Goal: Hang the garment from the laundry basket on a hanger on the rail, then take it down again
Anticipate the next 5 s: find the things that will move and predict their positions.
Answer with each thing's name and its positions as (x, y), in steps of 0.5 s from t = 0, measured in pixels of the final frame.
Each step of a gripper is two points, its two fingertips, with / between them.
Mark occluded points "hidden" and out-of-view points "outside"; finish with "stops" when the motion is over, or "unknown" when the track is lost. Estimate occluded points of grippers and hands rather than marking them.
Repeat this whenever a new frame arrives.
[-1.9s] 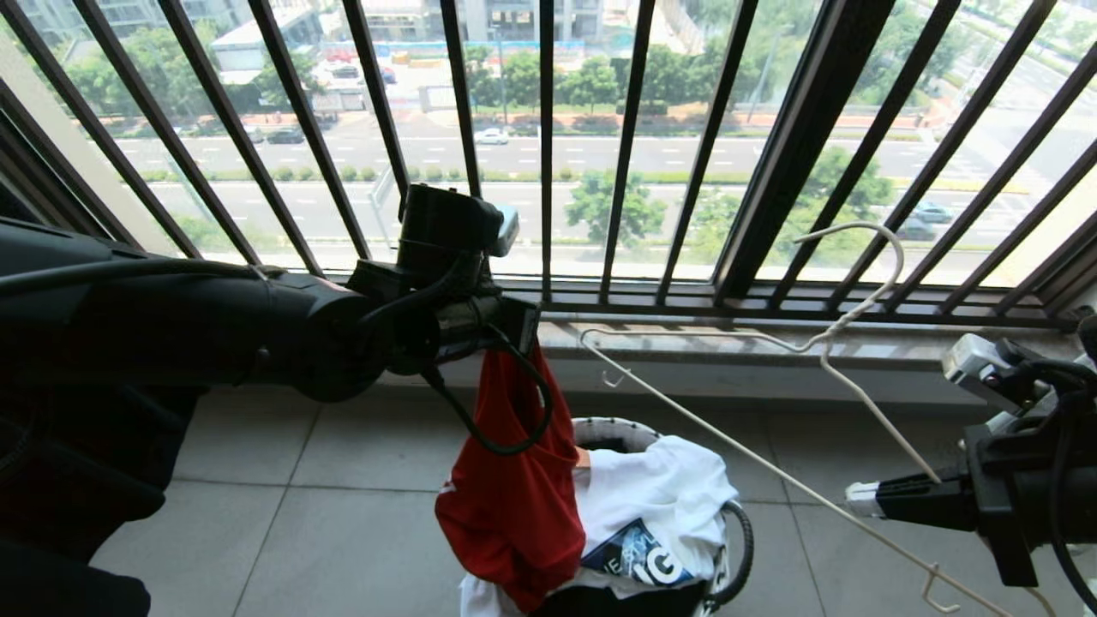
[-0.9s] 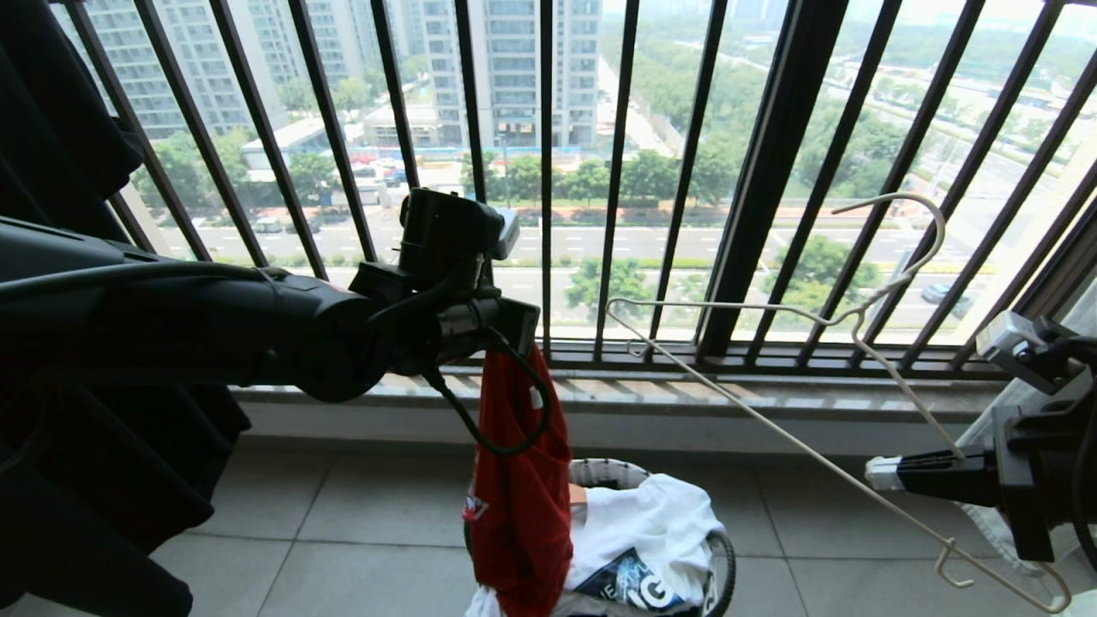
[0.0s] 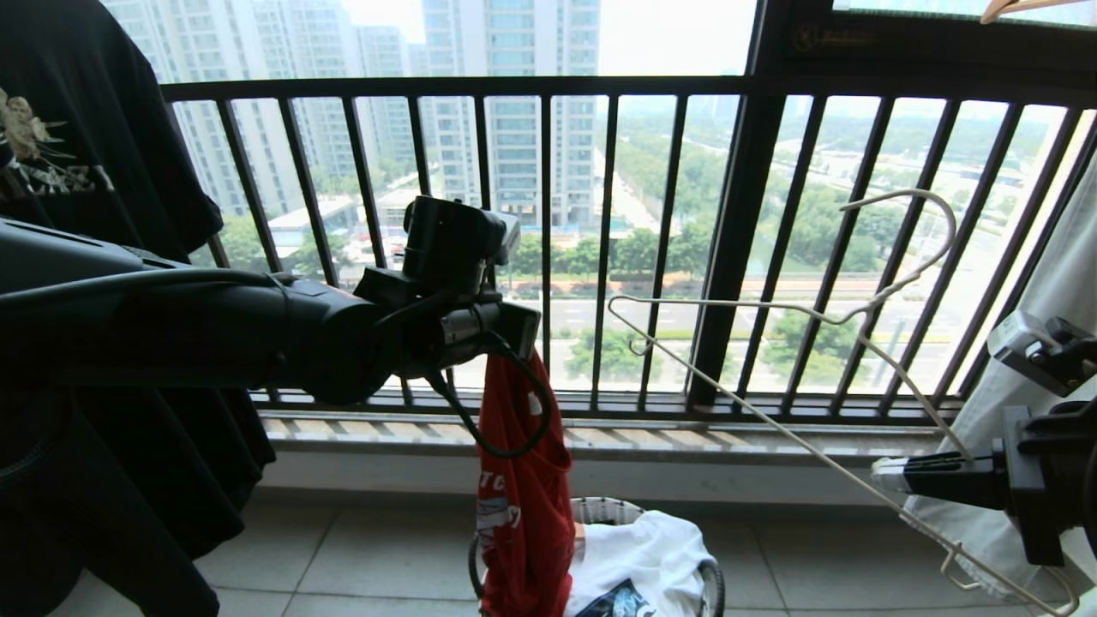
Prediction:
red T-shirt: (524, 492) (521, 489) (525, 490) (537, 490) (550, 496) (562, 506) (563, 500) (552, 492) (567, 510) (581, 526) (600, 542)
white wire hanger: (867, 392) (827, 431) (792, 456) (781, 456) (786, 446) (785, 449) (791, 444) (792, 442) (779, 452) (771, 463) (771, 463)
robot's left gripper: (515, 313)/(519, 314) (509, 308)/(513, 309) (519, 304)/(523, 305) (552, 325)/(556, 327) (574, 335)/(579, 337) (611, 352)/(616, 354) (567, 315)/(572, 316) (587, 327)/(593, 328) (606, 346)/(611, 348) (652, 382)/(658, 384) (680, 387)/(687, 389)
robot's right gripper: (876, 473)/(877, 470) (861, 502)/(861, 499) (818, 550)/(818, 546) (813, 543)/(813, 540) (821, 520)/(821, 517) (812, 536)/(812, 533) (832, 513)/(833, 510) (827, 515)/(828, 512) (820, 525)/(821, 522) (814, 536)/(815, 532) (815, 536)/(816, 532)

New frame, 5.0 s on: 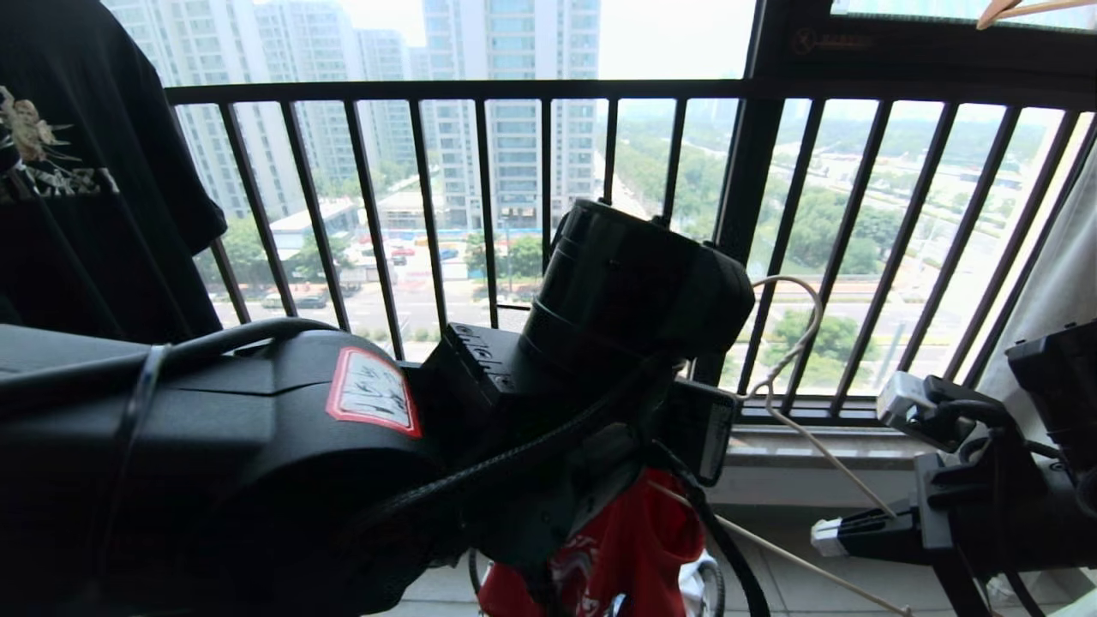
red T-shirt: (600, 542) (602, 517) (588, 491) (579, 485) (586, 496) (594, 508) (609, 529) (622, 533) (604, 500) (587, 477) (591, 482)
white wire hanger: (771, 463) (774, 462) (781, 456) (794, 440) (802, 427) (799, 428) (781, 445) (766, 438) (717, 405) (658, 388) (622, 394)
robot's left gripper: (680, 387)/(687, 389) (697, 394)/(704, 396) (598, 293)/(604, 293) (584, 290)/(590, 290) (595, 300)/(601, 301) (632, 333)/(638, 335) (656, 351)/(663, 353) (679, 367)/(686, 368) (657, 315)/(663, 315) (633, 275)/(639, 276) (657, 300)/(664, 301)
robot's right gripper: (815, 536)/(816, 532) (814, 541)/(814, 537) (821, 533)/(821, 530) (832, 504)/(833, 501) (838, 486)/(839, 484) (833, 493)/(835, 490) (815, 525)/(816, 521) (806, 536)/(806, 532) (756, 464)/(756, 461) (684, 447)/(685, 444) (662, 459)/(663, 456)

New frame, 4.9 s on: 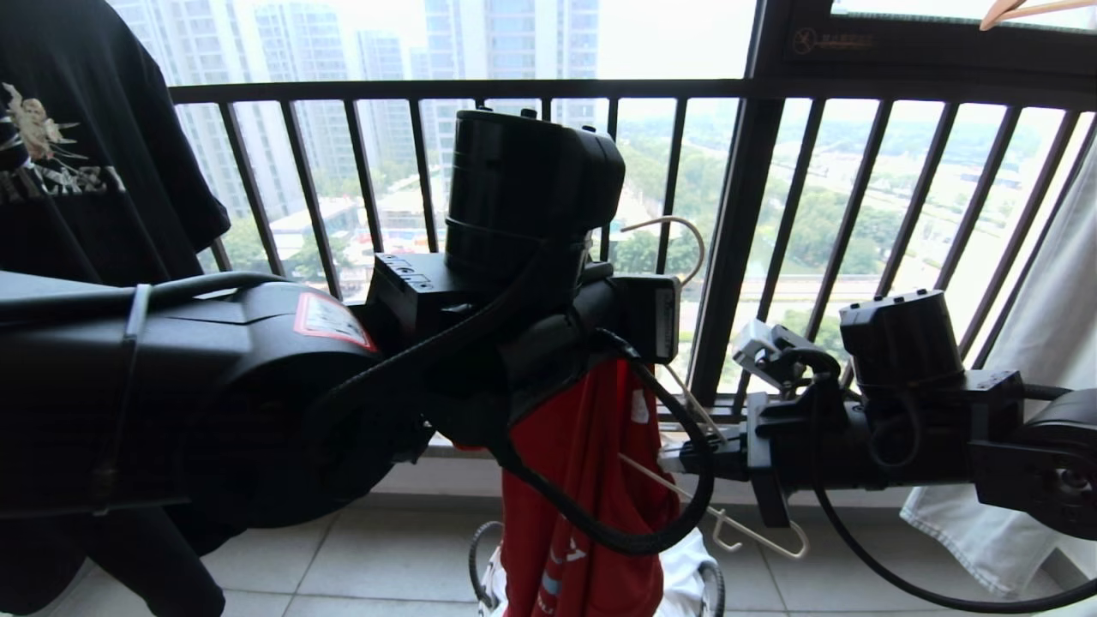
red T-shirt: (588, 480) (595, 485) (590, 481) (582, 451) (577, 440) (558, 454) (544, 476) (529, 491) (512, 498) (498, 504) (490, 509)
white wire hanger: (620, 394) (625, 392) (631, 386) (645, 375) (649, 371) (633, 389) (621, 420) (608, 442) (595, 452) (585, 461) (579, 466)
robot's left gripper: (644, 288)/(650, 288) (675, 315)/(682, 316) (646, 317)/(703, 328) (548, 282)/(648, 307) (471, 208)/(475, 208) (453, 247)/(455, 247) (481, 337)/(482, 338) (483, 357)/(485, 378) (485, 356)/(485, 400) (511, 374)/(511, 432) (535, 389)/(539, 452)
robot's right gripper: (663, 459)/(664, 456) (665, 453)/(666, 451) (668, 448)/(669, 445) (677, 434)/(677, 431) (682, 430)/(683, 427) (670, 453)/(671, 450) (679, 495)/(679, 491) (678, 508)/(678, 504) (667, 527)/(667, 522) (658, 536)/(658, 530) (658, 537)/(657, 531)

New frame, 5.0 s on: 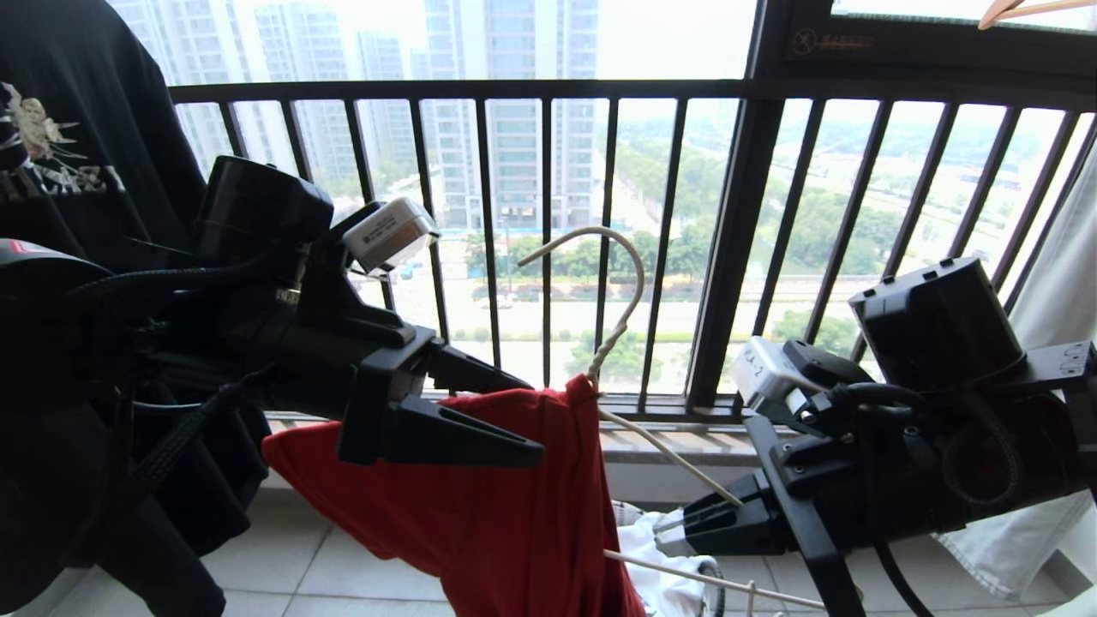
red T-shirt: (490, 509) (490, 509) (485, 512) (487, 512) (488, 512) (487, 512) (481, 513) (471, 515) (465, 514) (462, 510) (455, 500)
white wire hanger: (579, 466) (581, 465) (576, 470) (577, 471) (578, 471) (578, 471) (575, 471) (570, 475) (563, 473) (551, 464) (532, 441)
robot's left gripper: (535, 389)/(539, 452) (531, 383)/(544, 447) (512, 394)/(533, 464) (502, 410)/(518, 492) (504, 409)/(519, 493) (504, 410)/(518, 494) (507, 428)/(512, 459) (508, 440)/(509, 446) (508, 440)/(509, 447) (509, 440)/(510, 446) (505, 428)/(506, 435)
robot's right gripper: (658, 537)/(657, 531) (662, 533)/(661, 527) (663, 531)/(662, 525) (664, 528)/(664, 523) (665, 528)/(664, 522) (665, 524)/(665, 519) (667, 520)/(667, 515) (665, 510)/(664, 504) (664, 517)/(662, 491) (673, 539)/(670, 455) (719, 481)/(726, 411)

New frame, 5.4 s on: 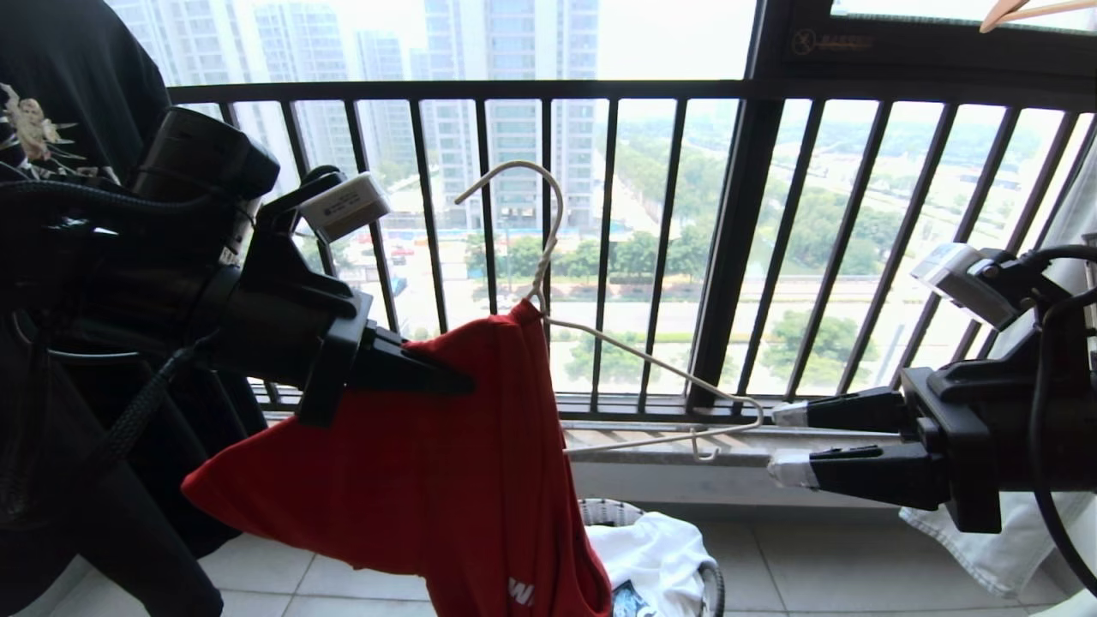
red T-shirt: (435, 476) (411, 454) (403, 444) (391, 435) (382, 429) (378, 427) (386, 422) (395, 420) (406, 421) (431, 429) (465, 439)
white wire hanger: (504, 396) (471, 355) (458, 338) (445, 325) (435, 316) (435, 311) (435, 300) (434, 293) (434, 293) (447, 305) (467, 328)
robot's left gripper: (471, 375)/(473, 379) (443, 337)/(444, 341) (429, 322)/(431, 325) (413, 309)/(415, 313) (408, 305)/(409, 308) (407, 304)/(409, 307) (410, 283)/(412, 285) (408, 283)/(410, 285) (404, 286)/(405, 289) (420, 303)/(422, 306) (445, 323)/(446, 326)
robot's right gripper: (774, 460)/(779, 411) (720, 528)/(720, 527) (645, 520)/(651, 513) (604, 511)/(639, 498) (574, 509)/(625, 498) (547, 527)/(609, 512) (559, 515)/(596, 507) (604, 473)/(606, 473) (642, 417)/(643, 417) (676, 379)/(678, 379) (706, 363)/(707, 363)

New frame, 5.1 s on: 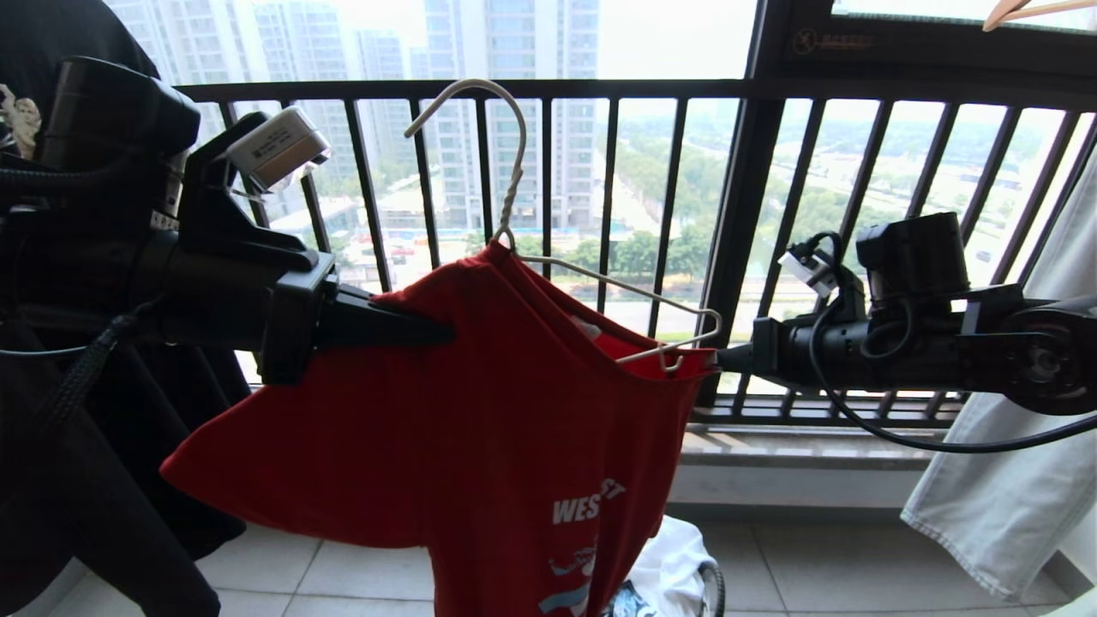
red T-shirt: (470, 440) (489, 443) (504, 453) (529, 464) (551, 474) (561, 477) (566, 479) (577, 484) (577, 479) (576, 474) (572, 469)
white wire hanger: (470, 331) (481, 339) (501, 360) (524, 378) (544, 398) (550, 405) (552, 410) (565, 418) (562, 412) (558, 406) (553, 395)
robot's left gripper: (447, 323)/(448, 327) (457, 327)/(458, 330) (478, 349)/(480, 353) (490, 363)/(492, 366) (521, 394)/(523, 398) (528, 389)/(531, 393) (529, 379)/(532, 383) (545, 401)/(548, 405) (550, 390)/(554, 394) (537, 384)/(541, 389) (526, 369)/(529, 374)
robot's right gripper: (709, 361)/(710, 361) (737, 348)/(738, 348) (752, 336)/(753, 336) (767, 323)/(768, 324) (766, 320)/(767, 320) (756, 326)/(757, 326) (763, 318)/(764, 319) (745, 325)/(746, 326) (721, 336)/(722, 337) (728, 318)/(729, 319) (742, 317)/(743, 317)

